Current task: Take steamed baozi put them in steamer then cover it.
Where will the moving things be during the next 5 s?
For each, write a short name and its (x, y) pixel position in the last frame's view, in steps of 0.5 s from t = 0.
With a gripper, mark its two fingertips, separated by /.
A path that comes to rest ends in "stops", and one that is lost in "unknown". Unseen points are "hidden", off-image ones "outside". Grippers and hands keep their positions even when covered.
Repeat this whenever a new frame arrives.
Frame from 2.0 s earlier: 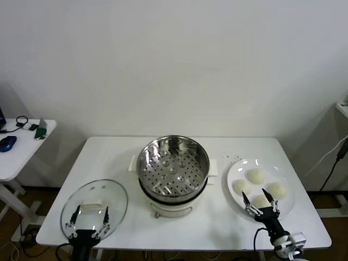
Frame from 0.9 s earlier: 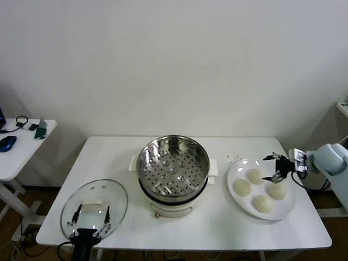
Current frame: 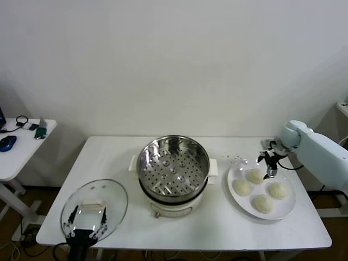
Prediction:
white baozi: (256, 176) (256, 176) (256, 176) (256, 175) (249, 160) (222, 134) (190, 132) (177, 152) (177, 159) stops
robot's right gripper: (258, 163)/(264, 180) (257, 167)/(263, 183) (255, 168)/(262, 183) (255, 168)/(261, 182) (244, 151)/(253, 164) (211, 126)/(226, 136) (179, 133)/(196, 136) (169, 152)/(186, 152) (168, 157)/(187, 156) (171, 149)/(191, 149) (198, 131)/(215, 145)

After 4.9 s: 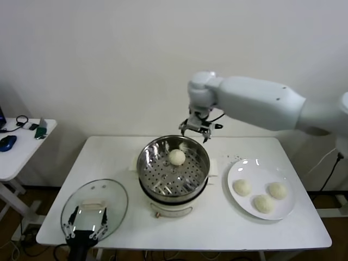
white baozi: (242, 187) (242, 187) (242, 187) (242, 187) (242, 187) (242, 187) (241, 177) (222, 138) (185, 132) (164, 153) (161, 164)
robot's left gripper: (78, 206)/(105, 208) (78, 207)/(105, 208) (76, 209)/(103, 210) (75, 211)/(102, 211) (75, 211)/(103, 212) (75, 211)/(102, 212) (76, 209)/(103, 210) (85, 205)/(112, 207) (88, 204)/(115, 206) (86, 202)/(113, 204) (85, 203)/(112, 204)
robot's right gripper: (190, 134)/(209, 144) (231, 139)/(240, 157) (249, 166)/(254, 184) (246, 177)/(251, 195) (242, 178)/(247, 195) (242, 181)/(246, 195) (240, 167)/(243, 181) (220, 129)/(221, 144) (183, 128)/(184, 143) (164, 148)/(167, 163) (161, 161)/(165, 176)

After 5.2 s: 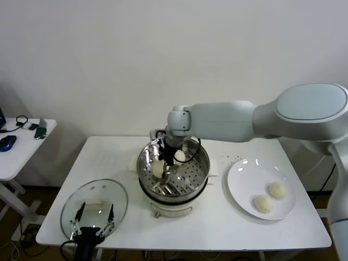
white baozi: (263, 203) (263, 203) (263, 203) (263, 203) (263, 203) (263, 203) (263, 203) (261, 197) (251, 174) (224, 160) (195, 167)
robot's left gripper: (85, 203)/(112, 204) (84, 203)/(111, 204) (84, 201)/(111, 203) (83, 200)/(110, 202) (82, 205)/(110, 206) (84, 207)/(111, 208) (86, 209)/(112, 211) stops
robot's right gripper: (161, 162)/(165, 179) (164, 157)/(168, 175) (197, 136)/(206, 155) (246, 153)/(256, 172) (264, 183)/(275, 203) (262, 192)/(271, 212) (259, 194)/(268, 213) (260, 195)/(267, 211) (247, 169)/(257, 184) (214, 153)/(232, 162) (184, 165)/(204, 168)

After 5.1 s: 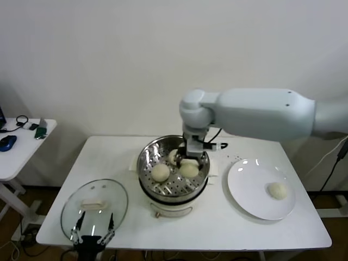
white baozi: (189, 169) (180, 183) (177, 185) stops
white baozi: (277, 190) (277, 190) (277, 190) (277, 190) (277, 190) (277, 190) (277, 190) (277, 190) (272, 184) (263, 173) (249, 157)
robot's right gripper: (180, 170)/(200, 171) (171, 187)/(190, 185) (167, 184)/(189, 182) (183, 159)/(206, 162) (219, 143)/(232, 160) (254, 164)/(262, 183) (270, 177)/(278, 195) (275, 179)/(282, 198) (275, 182)/(283, 198) (274, 181)/(280, 195) (248, 151)/(251, 164)

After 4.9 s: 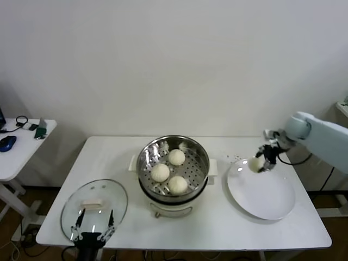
white baozi: (256, 164) (222, 137) (194, 136) (189, 156) (193, 167) stops
robot's left gripper: (85, 209)/(111, 210) (87, 206)/(114, 208) (90, 204)/(117, 205) (89, 204)/(115, 205) (89, 203)/(115, 204) (90, 202)/(116, 203) (91, 199)/(117, 201) (89, 195)/(116, 198) (87, 194)/(113, 201) (89, 193)/(105, 206) (95, 193)/(100, 207)
robot's right gripper: (256, 159)/(259, 173) (223, 126)/(225, 140) (196, 129)/(198, 145) (190, 149)/(193, 164) (194, 160)/(198, 175) (195, 157)/(201, 174) (197, 140)/(200, 158) (201, 114)/(195, 132) (232, 112)/(216, 123) (266, 136)/(247, 140) (290, 158)/(269, 159)

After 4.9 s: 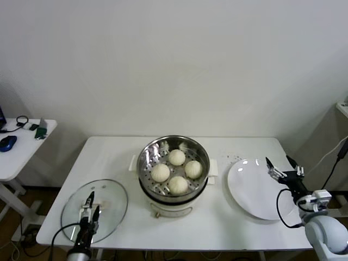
glass lid with white handle: (94, 211) (94, 211) (94, 211) (94, 211) (92, 211) (86, 208) (76, 195) (101, 180) (126, 166) (150, 155) (171, 160)
robot's left gripper: (95, 192)/(101, 206) (94, 194)/(96, 208) (93, 188)/(95, 201) (92, 186)/(95, 197) (94, 190)/(95, 193) (89, 189)/(90, 190) (76, 176)/(77, 177) (79, 151)/(80, 152) (113, 135)/(113, 137) (147, 131)/(147, 133) (170, 137)/(170, 139)
robot's right gripper: (287, 154)/(266, 156) (293, 165)/(272, 167) (297, 172)/(275, 173) (296, 175)/(274, 177) (295, 176)/(273, 178) (297, 174)/(274, 177) (293, 171)/(271, 174) (284, 169)/(263, 173) (281, 169)/(261, 173) (282, 169)/(262, 173) (283, 171)/(263, 175)

